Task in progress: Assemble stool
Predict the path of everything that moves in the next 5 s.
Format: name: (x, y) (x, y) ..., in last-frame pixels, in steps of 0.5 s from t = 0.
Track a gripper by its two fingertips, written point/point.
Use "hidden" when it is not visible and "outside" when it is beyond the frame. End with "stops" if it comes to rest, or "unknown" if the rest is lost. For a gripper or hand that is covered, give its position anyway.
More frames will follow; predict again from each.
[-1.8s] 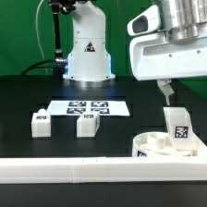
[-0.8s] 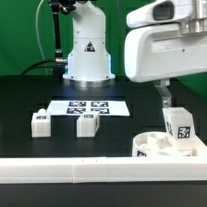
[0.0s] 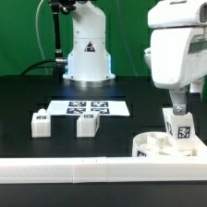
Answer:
white tagged stool leg: (180, 130) (180, 130) (180, 130) (180, 131) (179, 130) (178, 130) (179, 131) (182, 131) (184, 130) (186, 131) (187, 131)
gripper: (183, 112)/(194, 103) (190, 117)/(181, 107) (196, 120)/(174, 110) (189, 118)/(179, 113) (187, 118)/(181, 113) (182, 118)/(184, 114) (177, 117)/(189, 115) (176, 116)/(197, 116) (176, 115)/(198, 117) (177, 115)/(196, 118) (184, 114)/(197, 119)

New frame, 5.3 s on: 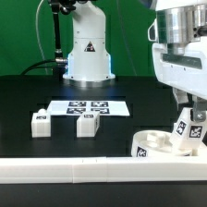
white tagged stool leg: (188, 131) (190, 132) (186, 131) (178, 127) stops
round white stool seat: (162, 148) (161, 147) (158, 142) (155, 143) stops
gripper: (187, 114)/(197, 119) (192, 116)/(193, 120) (198, 115)/(193, 120) (202, 106)/(195, 115) (199, 95)/(192, 103) (175, 92)/(185, 96) (171, 92)/(184, 96) (149, 93)/(170, 94) (142, 98)/(176, 98) (137, 100)/(176, 97) (84, 110)/(122, 109)

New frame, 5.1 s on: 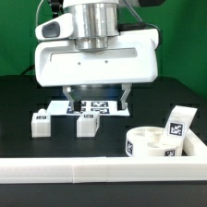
white tagged stool leg: (88, 123) (88, 123) (88, 123) (88, 123) (88, 123) (88, 123) (89, 123) (90, 122) (95, 113) (103, 101) (109, 103)
gripper: (81, 110)/(118, 109) (75, 114)/(111, 114) (69, 118)/(103, 119) (67, 118)/(100, 118) (69, 116)/(101, 116) (69, 118)/(100, 119) (73, 121)/(103, 123) (81, 122)/(96, 123) (86, 109)/(102, 110) (93, 100)/(110, 101) (104, 95)/(121, 95)

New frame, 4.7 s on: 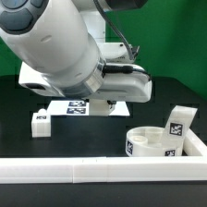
white tagged stool leg: (102, 103) (114, 102) (124, 103) (133, 105) (136, 105) (119, 100) (124, 101) (128, 102) (136, 105) (141, 108) (137, 112)
gripper: (93, 102)/(110, 103) (109, 92)/(127, 92) (120, 88)/(139, 87) (125, 91)/(145, 90) (126, 90)/(146, 89) (110, 85)/(130, 84) (109, 86)/(130, 84) (119, 88)/(139, 85) (124, 92)/(143, 89) (130, 95)/(149, 92) (126, 98)/(145, 95)

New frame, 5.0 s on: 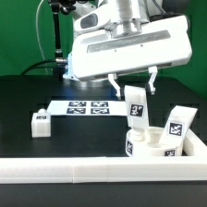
white tagged stool leg: (137, 112) (138, 113) (139, 117) (136, 119) (134, 120) (132, 121) stops
gripper: (126, 98)/(145, 95) (128, 100)/(147, 97) (128, 105)/(147, 102) (125, 107)/(145, 103) (115, 107)/(152, 101) (106, 96)/(145, 90) (106, 98)/(144, 93) (110, 102)/(147, 95) (108, 102)/(145, 94) (110, 107)/(142, 96) (114, 110)/(138, 98)

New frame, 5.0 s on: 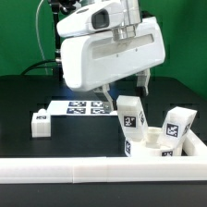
white tagged stool leg: (176, 129) (176, 129) (176, 129) (175, 130) (178, 131) (181, 133) (179, 136) (178, 136) stops
round white stool seat: (153, 144) (153, 144) (153, 144) (153, 144) (157, 144) (160, 146) (162, 148) stops
white tagged stool leg: (132, 121) (132, 121) (133, 120) (134, 119) (137, 120) (140, 120) (141, 121) (143, 122) (145, 122) stops
gripper: (114, 110)/(138, 98) (128, 115)/(143, 101) (132, 111)/(140, 104) (128, 112)/(140, 105) (130, 111)/(149, 106) (129, 111)/(149, 108) (129, 111)/(147, 110) (133, 109)/(146, 110) (130, 108)/(151, 109) (130, 101)/(160, 100) (122, 100)/(163, 95)

